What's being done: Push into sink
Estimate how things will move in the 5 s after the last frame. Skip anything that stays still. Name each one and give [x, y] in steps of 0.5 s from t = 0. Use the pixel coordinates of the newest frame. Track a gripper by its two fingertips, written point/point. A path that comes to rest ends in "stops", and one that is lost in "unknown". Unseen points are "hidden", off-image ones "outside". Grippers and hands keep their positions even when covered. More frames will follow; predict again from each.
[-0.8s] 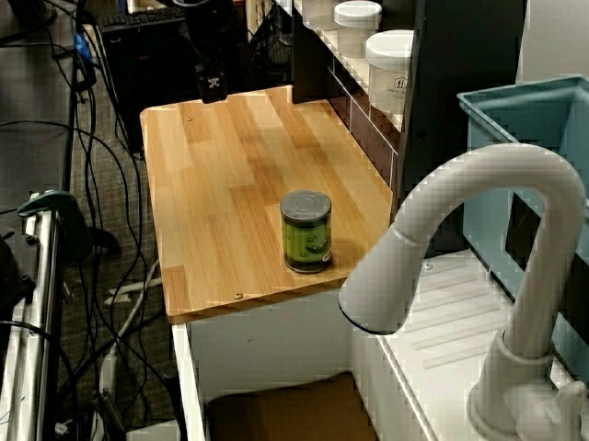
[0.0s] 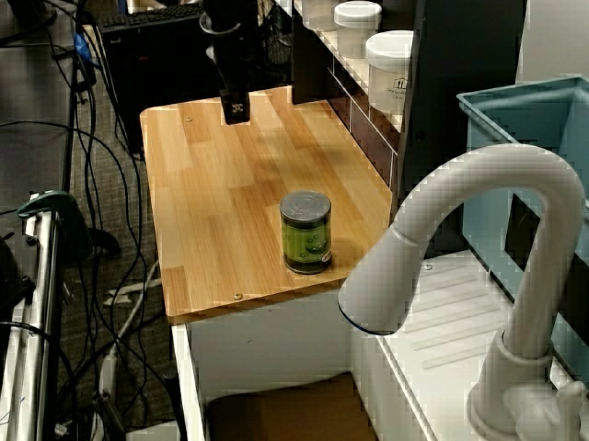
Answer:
green tin can: [306, 232] [306, 232] [306, 232] [306, 232] [306, 234] [304, 237] [298, 250] [281, 281] [306, 351] [339, 413] [350, 413]
black robot gripper: [237, 123]/[240, 120] [263, 136]/[266, 133] [278, 156]/[282, 153] [291, 172]/[295, 169] [298, 189]/[302, 186] [302, 206]/[306, 203] [297, 220]/[301, 217] [284, 248]/[287, 245] [271, 277]/[275, 274] [261, 300]/[266, 296] [261, 300]/[266, 297]

